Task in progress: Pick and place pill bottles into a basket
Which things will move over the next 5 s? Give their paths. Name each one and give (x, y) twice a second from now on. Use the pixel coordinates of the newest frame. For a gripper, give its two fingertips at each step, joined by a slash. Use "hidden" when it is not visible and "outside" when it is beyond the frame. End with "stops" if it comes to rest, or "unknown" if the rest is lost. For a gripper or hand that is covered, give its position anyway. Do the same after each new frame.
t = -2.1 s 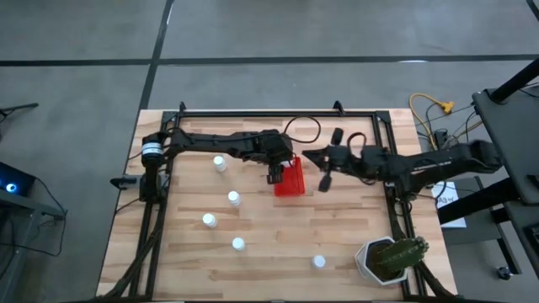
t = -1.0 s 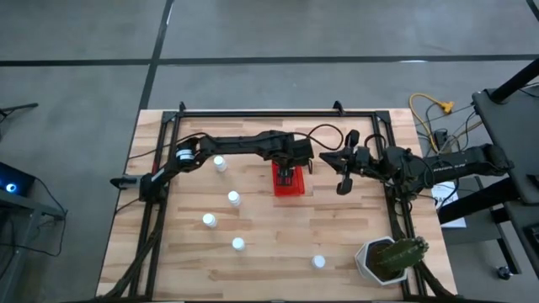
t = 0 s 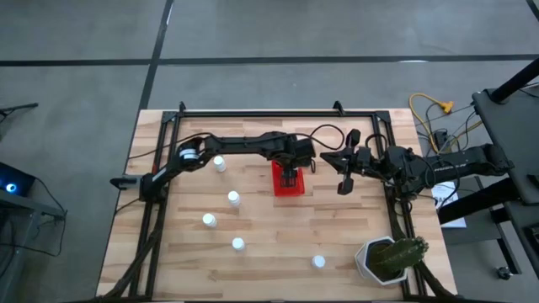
robot's left gripper: (295, 160)/(295, 170) (296, 157)/(296, 167) (296, 156)/(296, 167) (295, 155)/(296, 168) (291, 158)/(291, 171) (269, 162)/(269, 175) (246, 156)/(247, 171) (235, 158)/(237, 173) (227, 155)/(230, 168) (216, 150)/(220, 163) (219, 151)/(222, 163)
robot's right gripper: (321, 154)/(321, 154) (320, 155)/(320, 155) (320, 155)/(320, 155) (320, 155)/(320, 155) (320, 155)/(320, 155) (320, 158)/(320, 158) (339, 168)/(339, 168) (351, 175)/(351, 175) stops

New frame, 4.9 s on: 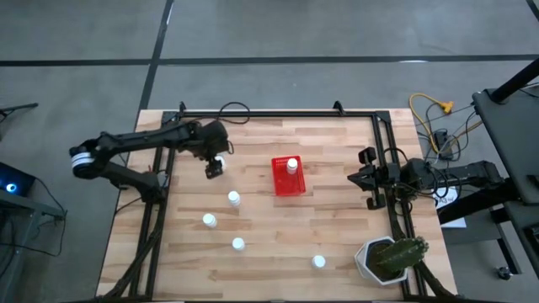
robot's left gripper: (220, 151)/(223, 163) (218, 151)/(221, 163) (221, 154)/(224, 165) (223, 157)/(226, 168) (225, 158)/(227, 164) (224, 158)/(226, 166) (220, 159)/(222, 168) (223, 159)/(225, 167) (217, 162)/(219, 170) stops

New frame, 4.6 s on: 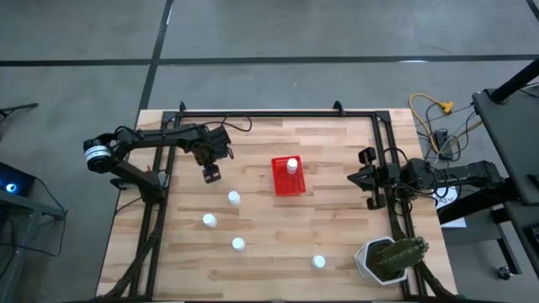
robot's left gripper: (215, 162)/(217, 171) (215, 163)/(217, 170) (218, 162)/(219, 169) (236, 161)/(237, 168) (264, 158)/(263, 166) (277, 160)/(276, 168) (285, 160)/(284, 168) (283, 159)/(282, 167) stops

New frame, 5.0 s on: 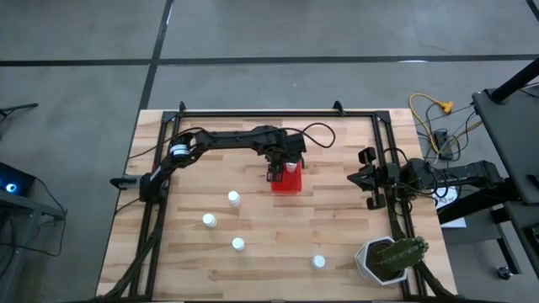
white pill bottle: (234, 199) (234, 199) (234, 199) (234, 199) (234, 199) (234, 199) hidden hidden hidden (245, 213) (259, 221)
robot's left gripper: (282, 156)/(281, 164) (284, 154)/(283, 165) (283, 152)/(282, 164) (284, 146)/(283, 159) (269, 156)/(269, 169) (252, 179)/(252, 191) (252, 186)/(251, 199) (246, 192)/(245, 204) (237, 192)/(236, 205) (240, 193)/(239, 206) (241, 193)/(242, 205)

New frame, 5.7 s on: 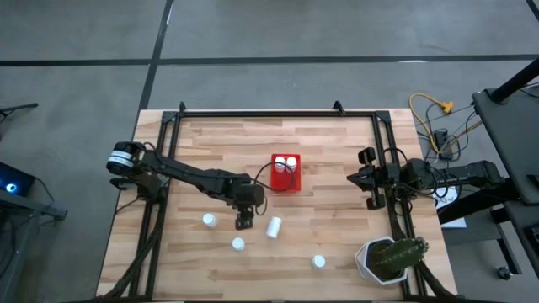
white pill bottle: (274, 227) (287, 232) (294, 234) (300, 236) (311, 240) (320, 243) (324, 245) stops
robot's left gripper: (257, 202)/(257, 214) (241, 207)/(240, 220) (220, 213)/(220, 226) (209, 211)/(210, 223) (214, 214)/(215, 227) (213, 214)/(214, 228) (212, 214)/(214, 230) (213, 217)/(215, 232) (214, 221)/(215, 229) (226, 214)/(226, 222) (251, 191)/(250, 200)

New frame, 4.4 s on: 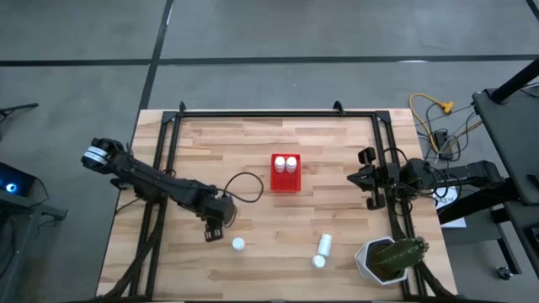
white pill bottle: (324, 245) (324, 245) (324, 245) (318, 243) (310, 240) (307, 239) (308, 240) (313, 241) (319, 243) (319, 243) (312, 241)
robot's left gripper: (223, 218)/(223, 227) (246, 195)/(245, 204) (265, 176)/(264, 185) (283, 172)/(281, 180) (287, 170)/(285, 178) (290, 169)/(288, 177) (296, 170)/(293, 178) stops

